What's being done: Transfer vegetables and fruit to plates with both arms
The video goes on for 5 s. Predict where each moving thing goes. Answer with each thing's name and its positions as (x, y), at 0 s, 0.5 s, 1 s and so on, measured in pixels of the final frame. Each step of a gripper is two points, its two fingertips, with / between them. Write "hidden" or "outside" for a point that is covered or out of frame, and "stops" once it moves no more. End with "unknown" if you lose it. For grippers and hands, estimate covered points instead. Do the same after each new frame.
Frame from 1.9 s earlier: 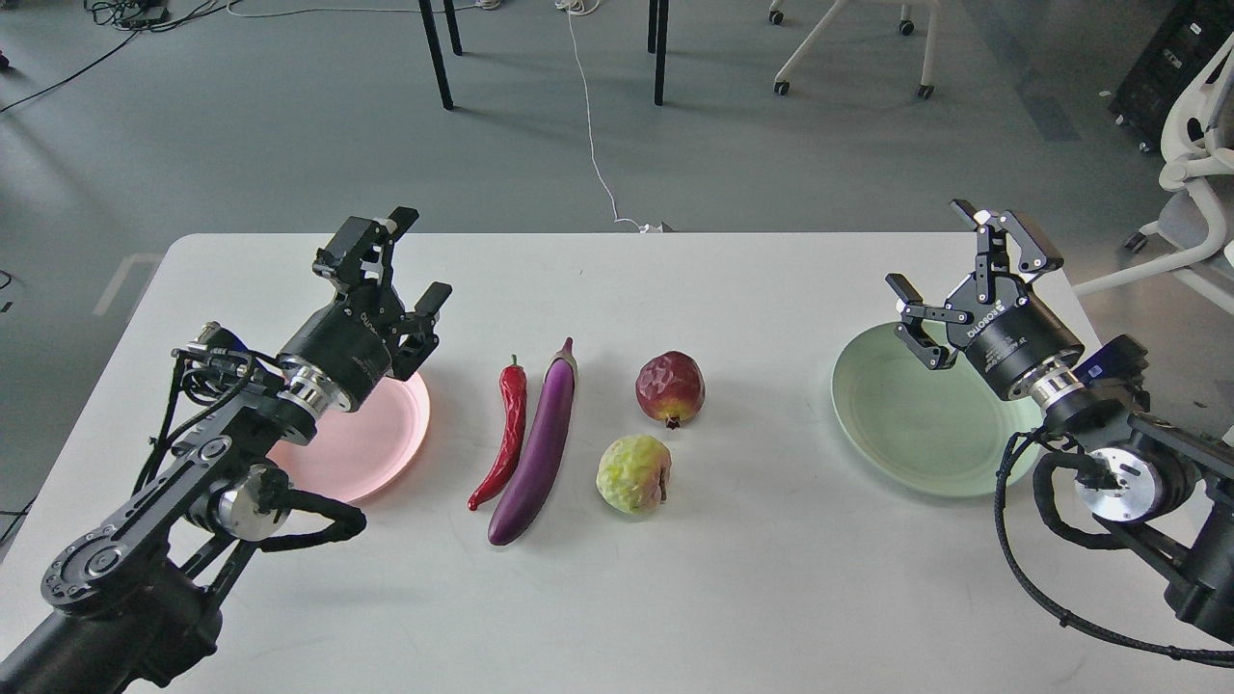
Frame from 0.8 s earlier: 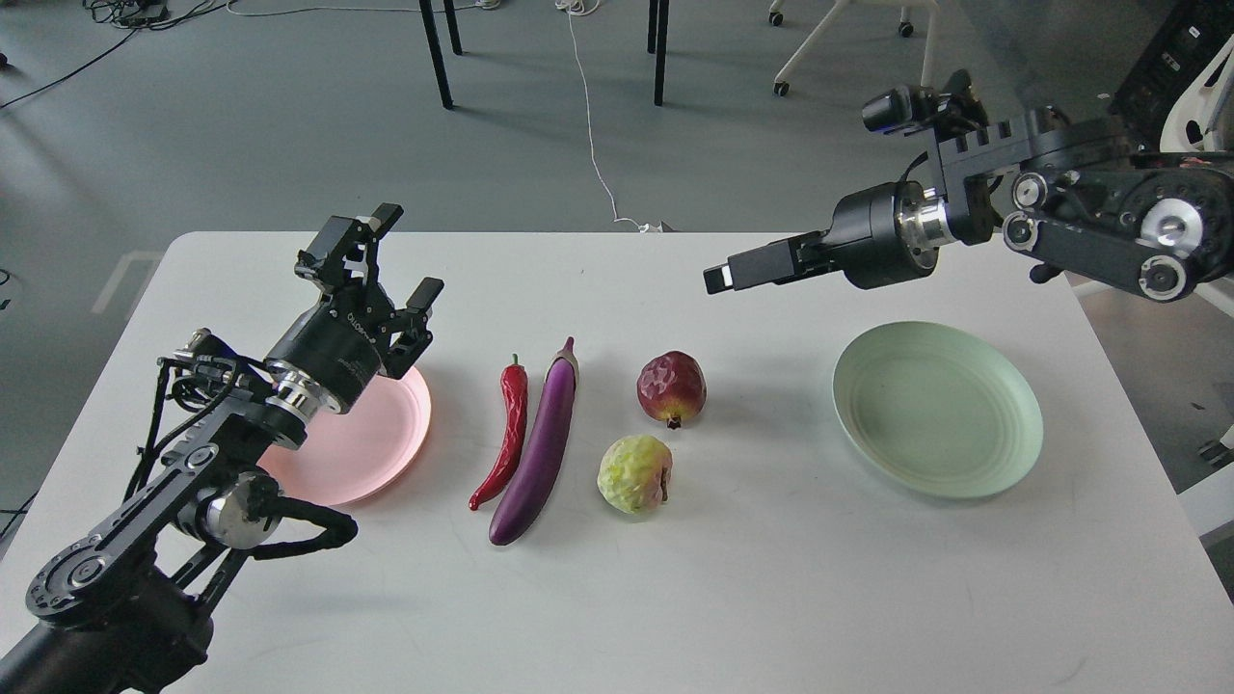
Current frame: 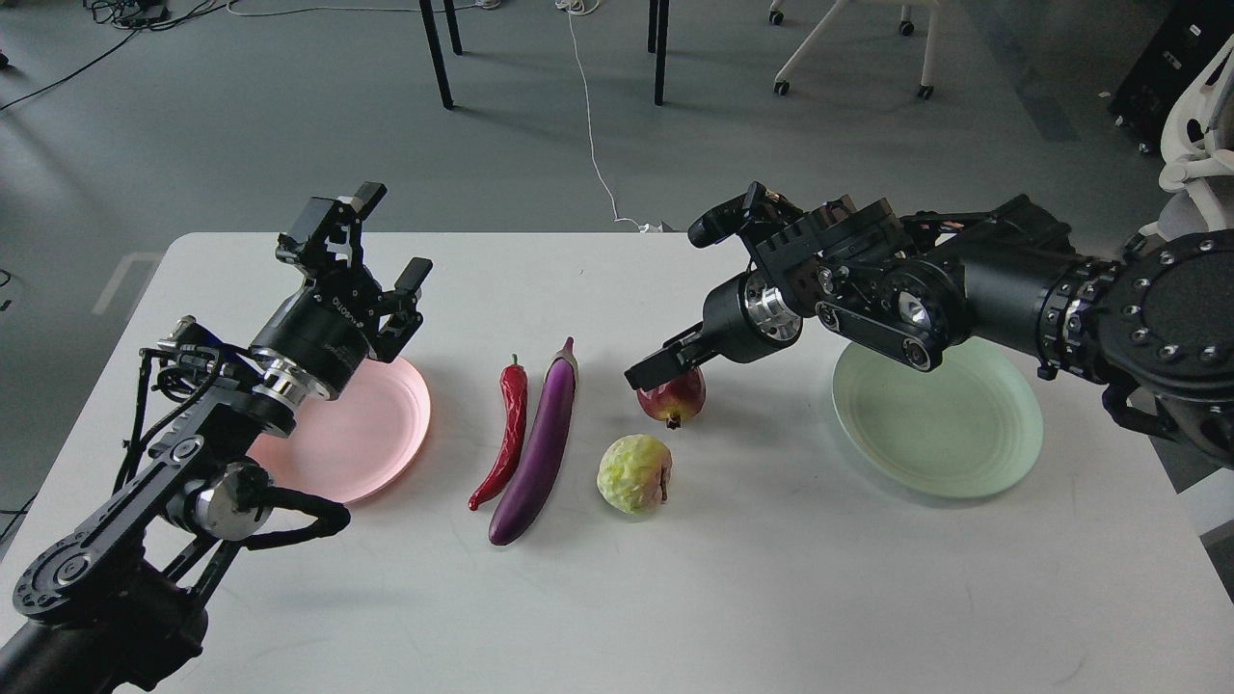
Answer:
dark red pomegranate: (671, 387) (671, 387) (671, 383) (705, 327) (878, 329) (939, 342) (947, 356) hidden hidden hidden (947, 362)
yellow-green bumpy fruit: (634, 474) (634, 474) (634, 474) (634, 474) (634, 474) (634, 474) (634, 474) (634, 479) (633, 482) (718, 462) (896, 435)
robot's right gripper: (634, 382)/(688, 350) (660, 378)/(709, 343) (671, 387)/(689, 376) (670, 338)/(688, 326) (894, 334)/(914, 320) (930, 369)/(983, 332) (776, 333)/(824, 297) (627, 456)/(666, 407) (611, 493)/(630, 463) (659, 396)/(673, 377) (920, 414)/(937, 392)

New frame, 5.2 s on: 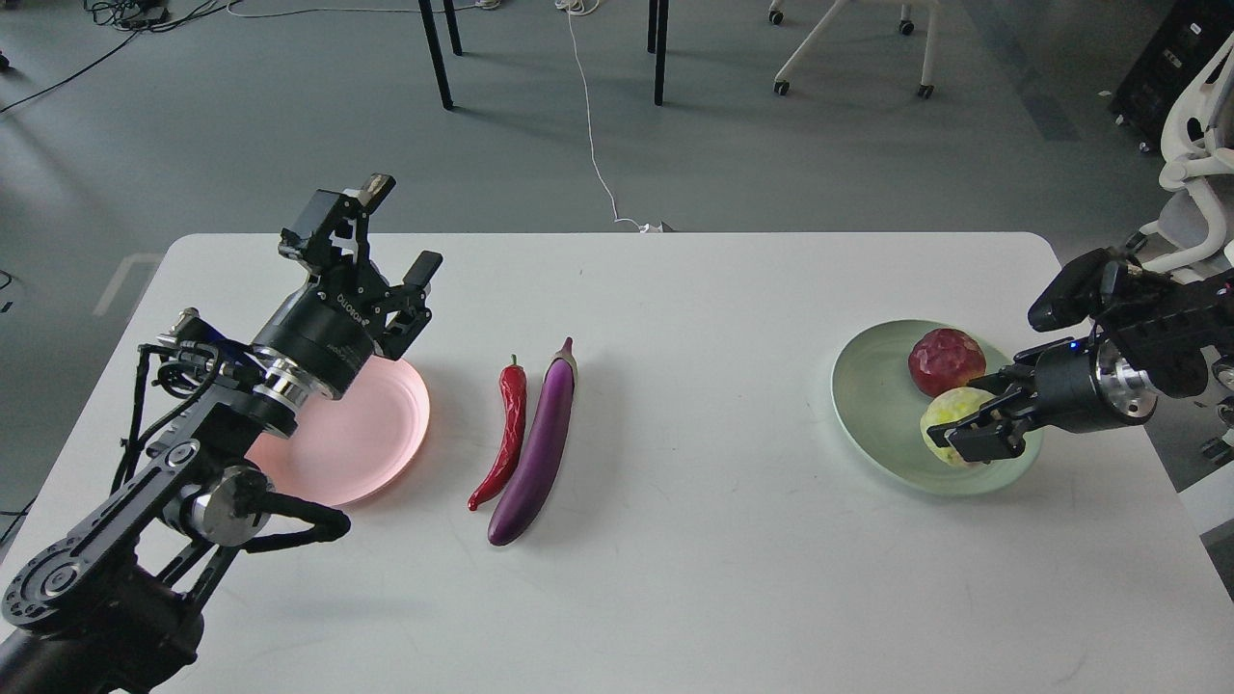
long purple eggplant: (540, 445) (540, 445) (540, 445) (540, 445) (540, 445) (540, 445) (540, 445) (540, 446) (549, 451) (552, 444) (414, 388)
robot's left gripper: (394, 183)/(442, 254) (390, 177)/(439, 249) (432, 195)/(456, 264) (664, 386)/(612, 360) (617, 408)/(558, 375) (600, 422)/(546, 393) (592, 428)/(542, 402) (580, 432)/(547, 415) (563, 429)/(556, 426) (613, 408)/(606, 405) (422, 349)/(414, 347)
robot's right gripper: (936, 438)/(969, 400) (907, 378)/(955, 335) (964, 140)/(957, 214) (1028, 195)/(971, 270) (1047, 195)/(989, 270) (1050, 193)/(991, 268) (1048, 199)/(990, 273) (1046, 206)/(989, 280) (1047, 201)/(989, 275) (1046, 199)/(987, 273) (1031, 200)/(974, 274)

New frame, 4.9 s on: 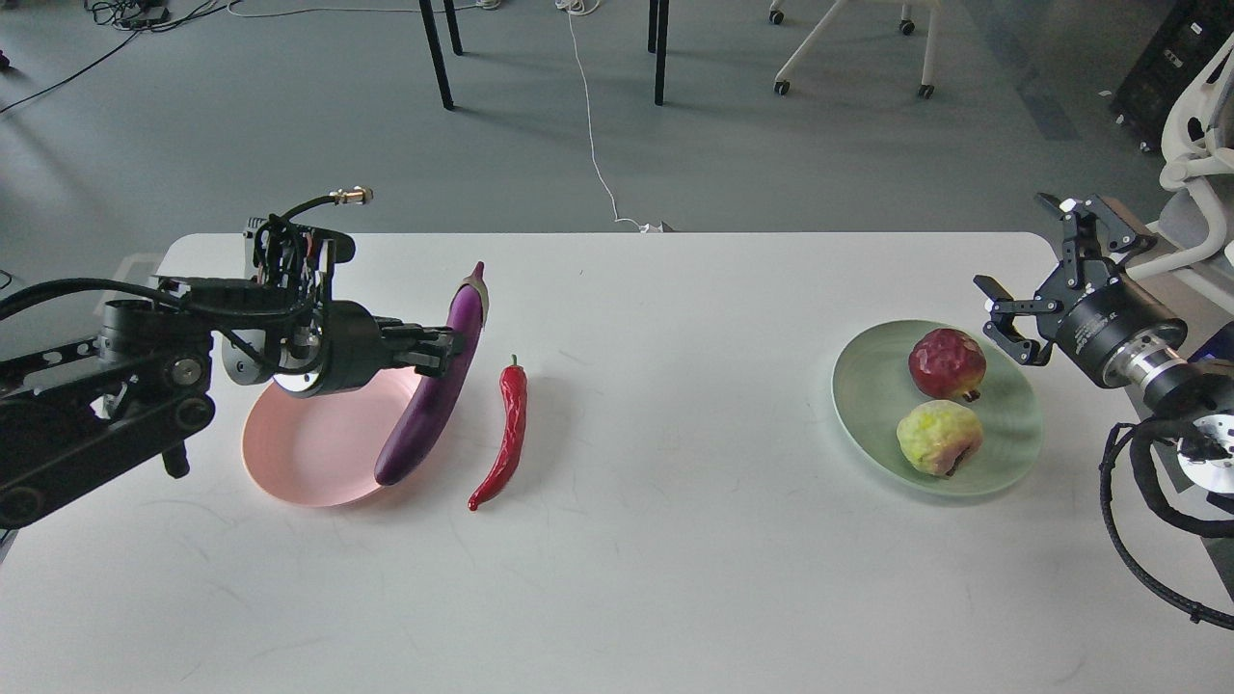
long purple eggplant: (436, 380) (315, 427) (342, 432) (314, 432) (323, 430) stops
red chili pepper: (507, 436) (507, 436) (507, 436) (507, 436) (506, 436) (505, 438) (508, 441) (511, 437) (516, 404) (411, 395) (403, 424)
robot's left gripper: (462, 351)/(454, 349) (339, 399)/(295, 392) (396, 368)/(336, 354) (614, 406)/(557, 381) (576, 401)/(518, 382) (557, 422)/(511, 405) (520, 426)/(514, 424) (516, 425)/(514, 424) (538, 362)/(535, 361) (427, 360)/(421, 358) (426, 382)/(373, 368)

